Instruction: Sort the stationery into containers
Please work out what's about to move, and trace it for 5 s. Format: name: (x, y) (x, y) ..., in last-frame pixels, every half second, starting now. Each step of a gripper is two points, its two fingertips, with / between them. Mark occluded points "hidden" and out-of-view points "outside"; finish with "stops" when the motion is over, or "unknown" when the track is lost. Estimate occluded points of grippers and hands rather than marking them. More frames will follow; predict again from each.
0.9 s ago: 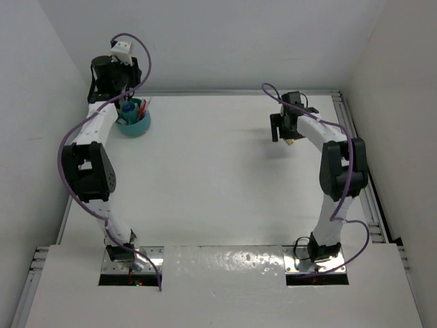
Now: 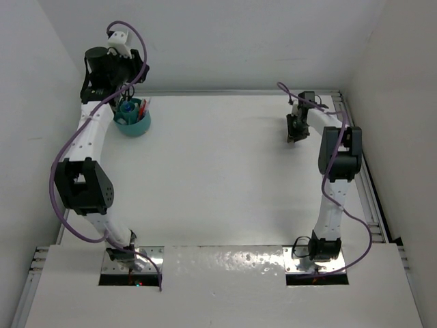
small tan eraser: (290, 141) (255, 131) (221, 122) (202, 119) (200, 121) (200, 120) (194, 117) hidden hidden hidden hidden
robot's left gripper: (140, 65)/(148, 66) (158, 73)/(166, 77) (195, 108)/(204, 113) (195, 111)/(203, 115) (200, 112)/(206, 115) (201, 114)/(204, 115) (183, 104)/(186, 105) (133, 72)/(136, 72) (135, 89)/(138, 89) (136, 93)/(139, 93) (136, 93)/(139, 94)
robot's right gripper: (290, 142)/(294, 141) (280, 150)/(282, 149) (215, 123)/(218, 121) (202, 123)/(204, 121) (201, 123)/(203, 122) (202, 122)/(204, 120) (198, 126)/(218, 113) (212, 132)/(232, 121) (217, 137)/(238, 127) (220, 141)/(241, 131) (221, 142)/(242, 132)

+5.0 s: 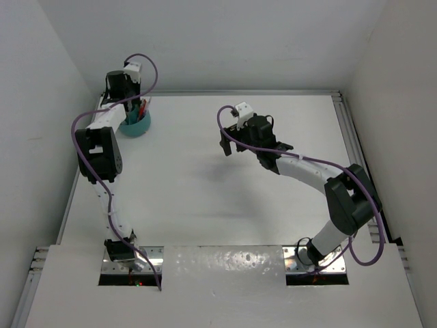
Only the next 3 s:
robot's left gripper: (136, 93)/(139, 94) (135, 95)/(138, 96) (134, 96)/(140, 97) (133, 93)/(143, 95) (78, 64)/(95, 63) (63, 144)/(78, 137) (65, 145)/(80, 137)
robot's right gripper: (221, 142)/(242, 132) (222, 142)/(243, 131) (223, 140)/(244, 129) (226, 139)/(247, 128) (256, 133)/(280, 131) (287, 143)/(312, 148) (287, 139)/(311, 145)

